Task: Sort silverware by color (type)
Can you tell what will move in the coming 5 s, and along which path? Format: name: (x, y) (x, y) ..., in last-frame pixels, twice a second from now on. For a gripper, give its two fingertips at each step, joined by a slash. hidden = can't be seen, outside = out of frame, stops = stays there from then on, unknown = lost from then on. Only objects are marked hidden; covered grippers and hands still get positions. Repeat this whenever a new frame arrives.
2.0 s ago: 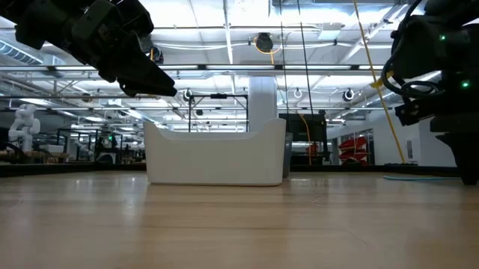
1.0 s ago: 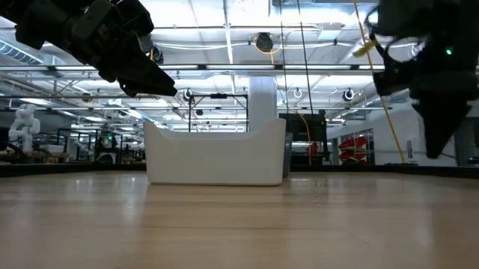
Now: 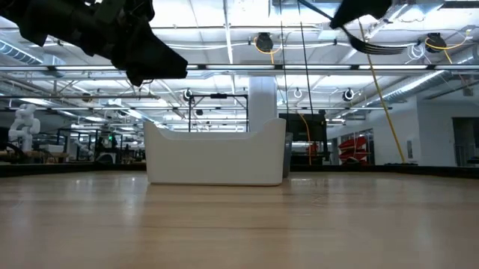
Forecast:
blue plastic fork: (348, 32) (312, 35) (280, 39) (269, 47) (261, 50) (251, 87) (253, 123) (252, 133) (250, 136) (248, 138) hidden
robot's right gripper: (333, 28)/(333, 29) (294, 22)/(294, 22) (274, 34)/(275, 34) (268, 45)/(268, 45) (265, 44)/(265, 44) (251, 83)/(251, 83) (256, 120)/(256, 120) (256, 129)/(256, 129) (251, 125)/(252, 125) (252, 137)/(253, 137) (253, 137)/(255, 137)

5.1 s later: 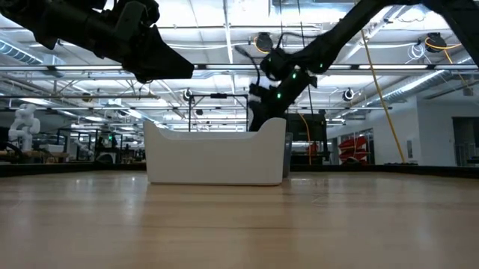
robot's left gripper: (194, 74)/(194, 68) (195, 66)/(196, 60) (196, 49)/(196, 49) (178, 78)/(178, 78) (154, 104)/(154, 104) (145, 99)/(145, 99) (132, 95)/(131, 94) (123, 87)/(123, 87) (122, 85)/(122, 85) (118, 63)/(118, 63) (117, 67)/(117, 66)
robot's right gripper: (251, 132)/(254, 132) (264, 64)/(264, 65) (301, 53)/(301, 53) (321, 81)/(321, 81) (345, 111)/(345, 111) (357, 103)/(357, 103) (367, 101)/(367, 101) (372, 83)/(372, 83) (375, 77)/(375, 77) (374, 80)/(374, 80) (374, 84)/(374, 84)

